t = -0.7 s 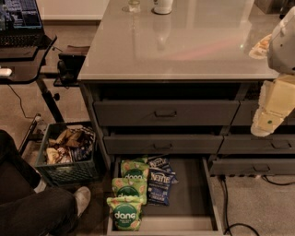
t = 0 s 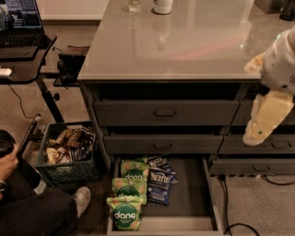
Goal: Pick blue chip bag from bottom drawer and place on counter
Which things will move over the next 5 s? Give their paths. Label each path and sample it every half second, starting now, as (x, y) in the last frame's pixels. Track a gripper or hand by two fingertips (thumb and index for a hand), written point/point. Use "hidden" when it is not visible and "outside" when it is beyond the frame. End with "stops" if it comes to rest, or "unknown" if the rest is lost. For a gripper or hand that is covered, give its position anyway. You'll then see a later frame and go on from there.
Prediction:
robot gripper: (249, 142)/(246, 70) (230, 170)/(230, 108) (222, 183)/(223, 127) (218, 188)/(220, 137) (214, 194)/(218, 147) (214, 195)/(215, 152) (210, 197)/(213, 155) (201, 197)/(206, 158) (191, 194)/(198, 158) (186, 192)/(192, 158) (184, 192)/(190, 158)
human hand: (6, 147)/(15, 145) (9, 149)/(27, 146) (9, 148)/(31, 144) (9, 146)/(30, 140) (9, 144)/(29, 136) outside outside (0, 134)/(2, 127) (1, 137)/(9, 129) outside outside

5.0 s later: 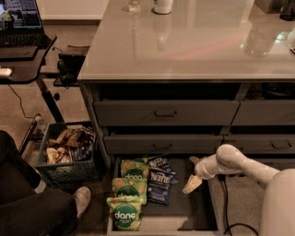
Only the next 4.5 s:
robot gripper: (184, 192)/(190, 158) (178, 192)/(186, 161) (176, 192)/(183, 161) (168, 193)/(176, 164) (164, 193)/(171, 166) (161, 189)/(167, 170) (161, 185)/(164, 173) (161, 182)/(163, 175) (162, 181)/(164, 176) (165, 181)/(168, 176)

